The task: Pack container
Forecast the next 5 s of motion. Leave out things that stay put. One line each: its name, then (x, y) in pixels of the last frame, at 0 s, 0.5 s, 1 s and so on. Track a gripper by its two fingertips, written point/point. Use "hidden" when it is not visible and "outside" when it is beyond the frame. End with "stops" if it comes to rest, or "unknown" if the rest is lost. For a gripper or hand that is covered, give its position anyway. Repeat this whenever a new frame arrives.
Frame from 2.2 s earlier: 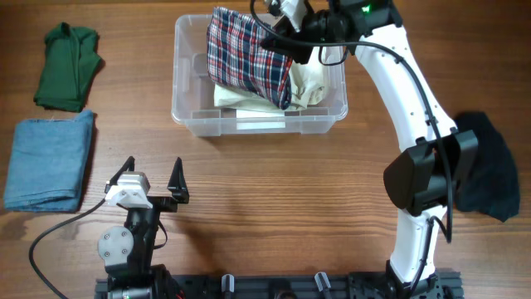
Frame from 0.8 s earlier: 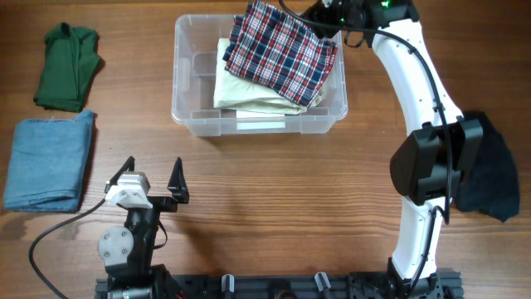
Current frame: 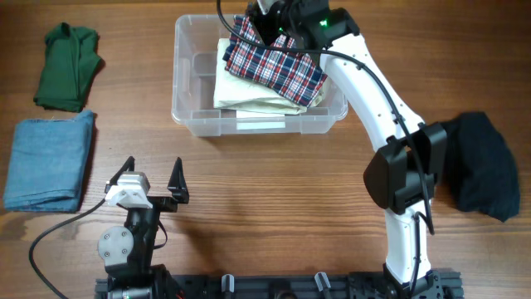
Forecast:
plaid cloth: (279, 60) (278, 61) (277, 63) (279, 63) (290, 60) (300, 56) stops
clear plastic bin: (260, 74) (260, 74) (260, 74) (263, 72) (271, 69) (280, 65) stops
cream folded cloth: (270, 76) (270, 76) (267, 79) (269, 80) (279, 76) (289, 71) stops
robot's right gripper: (249, 12)/(249, 12) (251, 38)/(251, 38) (240, 62)/(240, 62) (243, 68)/(243, 68) (267, 57)/(267, 57) (272, 39)/(279, 32) (274, 0)/(274, 0) (275, 11)/(275, 11) (273, 29)/(273, 29) (273, 36)/(273, 36) (270, 41)/(278, 36)

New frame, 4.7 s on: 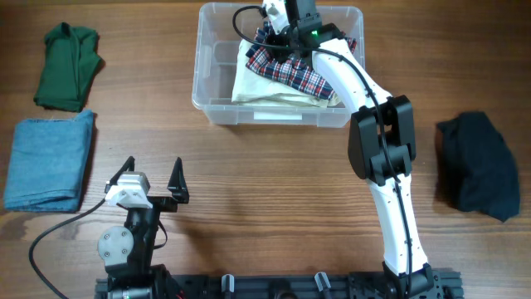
robot's right gripper: (273, 38)/(273, 38) (268, 40)/(282, 30) (283, 21)/(322, 0) (398, 28)/(449, 35) (510, 80)/outside (522, 129)/outside (523, 172)/outside (509, 182)/(527, 223) (488, 189)/(500, 228) (485, 178)/(493, 217) (485, 173)/(493, 208)

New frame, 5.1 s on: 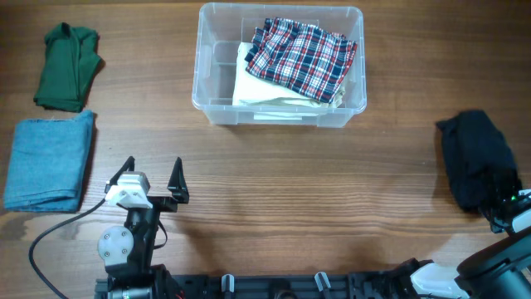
black cloth: (478, 162) (471, 152) (464, 142) (458, 135) stops
robot's right gripper: (485, 173)/(492, 208) (447, 151)/(453, 178) (438, 145)/(443, 175) (427, 161)/(435, 195) (459, 132)/(481, 159) (461, 135)/(480, 164) (473, 141)/(494, 173) (471, 147)/(494, 179) (463, 149)/(484, 178) (458, 137)/(477, 164) (460, 148)/(464, 153)

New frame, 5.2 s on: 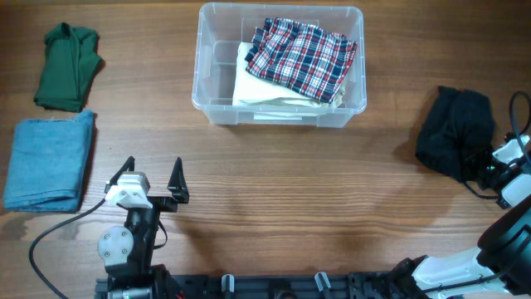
black cloth: (455, 133) (444, 119) (440, 73) (397, 52) (366, 45) (335, 38) (322, 39) (320, 47) (318, 48) (321, 50) (325, 54)
robot's right gripper: (461, 147)/(464, 151) (454, 125)/(456, 128) (452, 71)/(455, 72) (393, 47)/(396, 46) (341, 36)/(344, 36) (334, 42)/(337, 43) (330, 32)/(332, 33) (328, 52)/(330, 54) (323, 52)/(340, 59) (337, 39)/(355, 41) (342, 43)/(342, 43)

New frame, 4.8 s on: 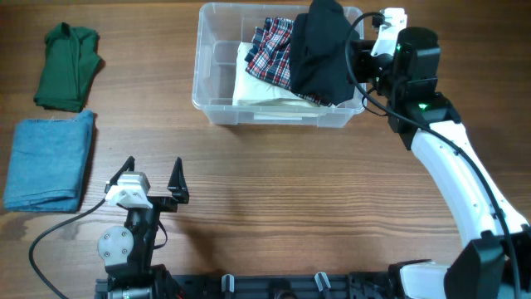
robot's left gripper: (135, 158)/(178, 159) (135, 158)/(178, 159) (135, 158)/(178, 159) (135, 158)/(178, 159) (135, 158)/(178, 159) (135, 158)/(178, 159) (135, 158)/(178, 159) (135, 158)/(178, 159) (134, 158)/(178, 159) (139, 157)/(182, 160) (139, 146)/(182, 149)
robot's right gripper: (346, 43)/(351, 43) (319, 39)/(319, 39) (307, 53)/(307, 53) (309, 32)/(310, 32) (310, 30)/(311, 30) (308, 42)/(309, 42) (339, 20)/(351, 19) (405, 46)/(444, 63) (421, 69)/(457, 91) stops

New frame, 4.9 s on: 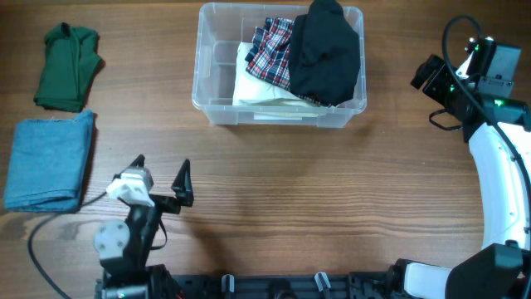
robot's left gripper: (144, 155)/(186, 160) (125, 92)/(168, 88) (98, 54)/(143, 45) (67, 70)/(110, 71) (65, 65)/(105, 74) (70, 69)/(108, 79) (61, 75)/(99, 84) (58, 70)/(95, 77) (47, 73)/(85, 78) (65, 79)/(77, 80) (71, 81)/(73, 81)

